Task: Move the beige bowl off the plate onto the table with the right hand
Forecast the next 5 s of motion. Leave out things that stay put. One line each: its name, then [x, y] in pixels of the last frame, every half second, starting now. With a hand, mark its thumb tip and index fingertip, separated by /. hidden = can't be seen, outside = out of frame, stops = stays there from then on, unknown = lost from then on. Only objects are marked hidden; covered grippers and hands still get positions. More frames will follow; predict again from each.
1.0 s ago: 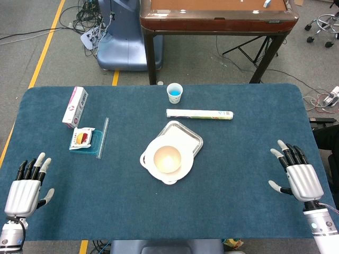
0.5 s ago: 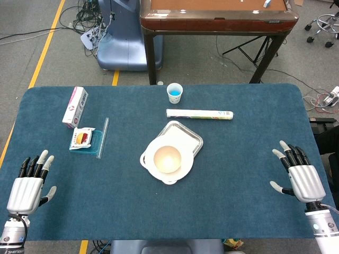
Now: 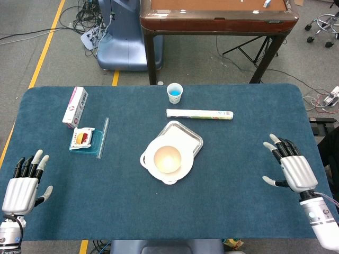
left robot hand: [51, 187]/[47, 156] [49, 186]/[44, 155] [48, 185]/[43, 154] [47, 185]/[42, 154] [46, 184]/[40, 154] [45, 185]/[39, 153] stops
right robot hand: [263, 177]/[264, 143] [240, 171]/[236, 137] [217, 168]/[208, 135] [199, 171]/[187, 139] [189, 172]/[176, 143] [179, 174]/[165, 146] [172, 175]/[158, 147] [168, 176]/[154, 149] [167, 176]/[154, 150] [166, 175]/[154, 150] [165, 174]/[153, 149]

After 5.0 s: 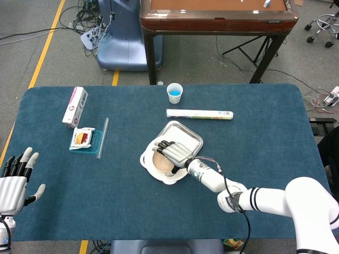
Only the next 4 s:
beige bowl: [166, 159] [166, 158] [187, 165] [209, 174] [215, 177] [217, 179] [220, 180] stops
left robot hand: [43, 185]/[37, 153] [44, 184]/[38, 153] [45, 184]/[39, 153] [46, 184]/[40, 153] [46, 184]/[40, 153] [46, 184]/[40, 153] [46, 184]/[40, 153] [47, 184]/[42, 153] [49, 185]/[44, 153]
right robot hand: [165, 174]/[153, 149] [166, 173]/[153, 147] [187, 181]/[174, 152] [209, 190]/[196, 160] [215, 192]/[202, 163] [217, 195]/[203, 165] [223, 197]/[209, 165] [241, 189]/[231, 155] [261, 182]/[261, 147]

